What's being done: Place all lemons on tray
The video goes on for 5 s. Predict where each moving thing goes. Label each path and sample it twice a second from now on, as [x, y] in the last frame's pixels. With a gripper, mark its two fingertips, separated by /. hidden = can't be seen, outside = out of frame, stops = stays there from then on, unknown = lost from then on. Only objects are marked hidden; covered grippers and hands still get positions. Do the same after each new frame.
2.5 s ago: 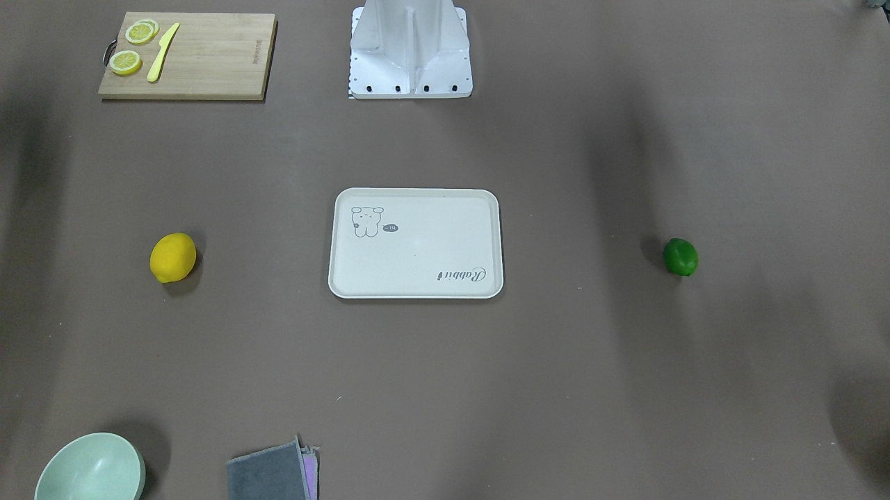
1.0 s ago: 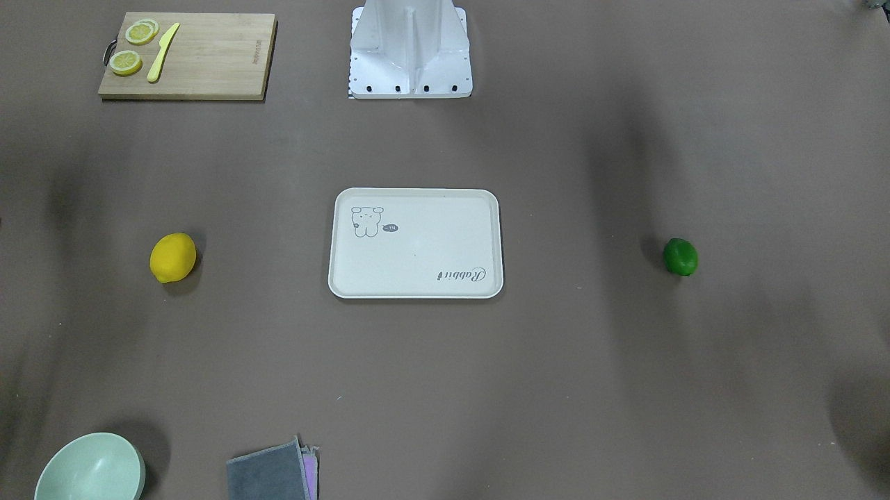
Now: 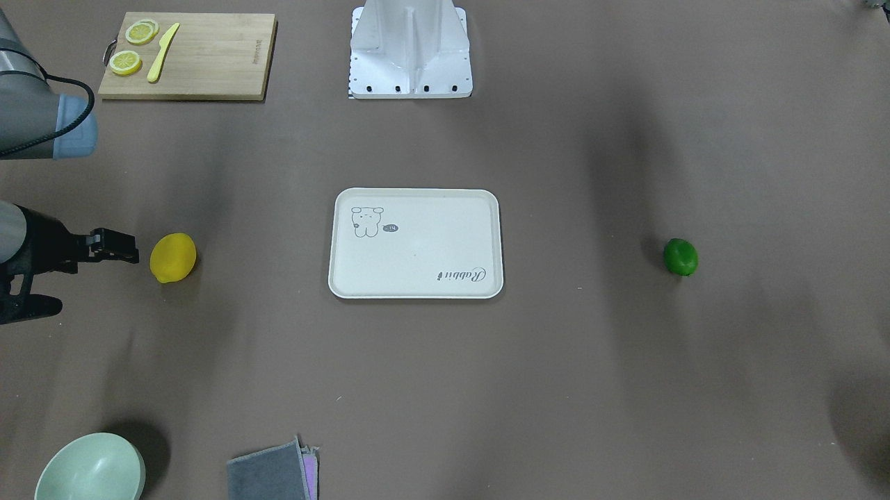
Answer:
yellow lemon: [172, 258] [172, 258] [172, 258] [172, 258] [172, 258] [187, 258] [227, 257] [275, 255] [318, 251] [332, 246] [346, 241]
green lime: [680, 257] [680, 257] [680, 257] [680, 257] [680, 257] [680, 257] [680, 257] [679, 255] [657, 248] [592, 233] [527, 218]
robot's left gripper: outside outside outside/[846, 199] [800, 235]/[751, 226] [732, 263]/[686, 256] [707, 264]/[662, 256] [706, 262]/[662, 255] [701, 257]/[660, 249] [682, 250]/[660, 245] [644, 242]/[622, 238] [537, 214]/[514, 212]
robot's right gripper: [135, 254]/[78, 263] [164, 263]/[110, 271] [179, 263]/[127, 265] [193, 257]/[143, 260] [196, 254]/[148, 259] [194, 256]/[159, 260] [233, 261]/[197, 265] [295, 253]/[261, 260] [340, 247]/[307, 258] [357, 243]/[325, 254] [364, 239]/[332, 247]

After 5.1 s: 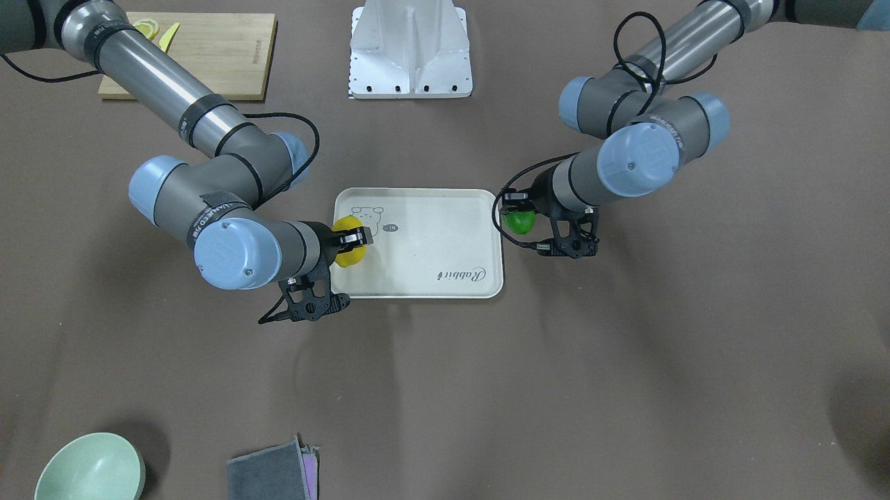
green lime: [519, 217] [481, 207] [447, 200] [449, 219] stops
robot's left gripper: [528, 211]/[504, 210] [486, 197]/[462, 196] [455, 195]/[431, 196] [457, 213]/[434, 214] [477, 223]/[433, 223] [549, 242]/[501, 244] [714, 268]/[657, 269] [878, 249]/[816, 250] outside/[885, 222] outside outside
robot's right gripper: [365, 239]/[332, 247] [370, 238]/[324, 250] [340, 261]/[292, 275] [242, 271]/[196, 293] [151, 232]/[107, 252] [49, 214]/outside outside outside outside outside outside

